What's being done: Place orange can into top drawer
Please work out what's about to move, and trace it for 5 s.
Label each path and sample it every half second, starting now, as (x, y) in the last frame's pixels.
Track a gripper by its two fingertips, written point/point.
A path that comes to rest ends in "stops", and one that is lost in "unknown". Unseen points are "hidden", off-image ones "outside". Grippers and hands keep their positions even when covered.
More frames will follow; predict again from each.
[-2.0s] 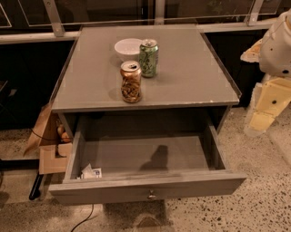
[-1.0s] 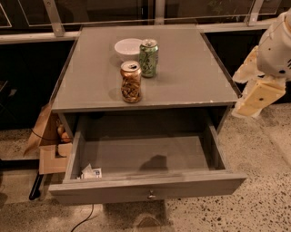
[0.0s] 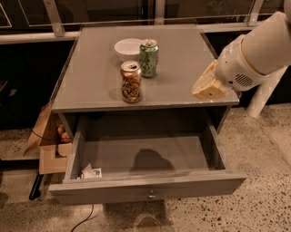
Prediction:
robot gripper: (193, 94)/(193, 88) (191, 93)/(192, 88) (187, 92)/(189, 86) (173, 85)/(174, 80) (159, 79)/(161, 74) (150, 81)/(156, 69) (141, 94)/(159, 59) (134, 96)/(153, 59) (125, 98)/(141, 62) (119, 95)/(134, 67) (118, 93)/(129, 70)

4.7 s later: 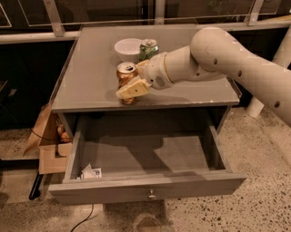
orange can: (128, 83) (127, 84) (127, 84) (128, 87) (130, 95) (134, 108) (136, 116) (139, 124) (142, 137) (144, 146) (146, 151)
robot gripper: (118, 95)/(131, 68) (118, 92)/(128, 71) (119, 91)/(128, 71) (119, 94)/(128, 73) (121, 103)/(130, 80) (125, 117)/(134, 94) (128, 126)/(136, 103) (131, 134)/(138, 112) (135, 146)/(142, 126) (138, 155)/(144, 136) (140, 159)/(146, 140)

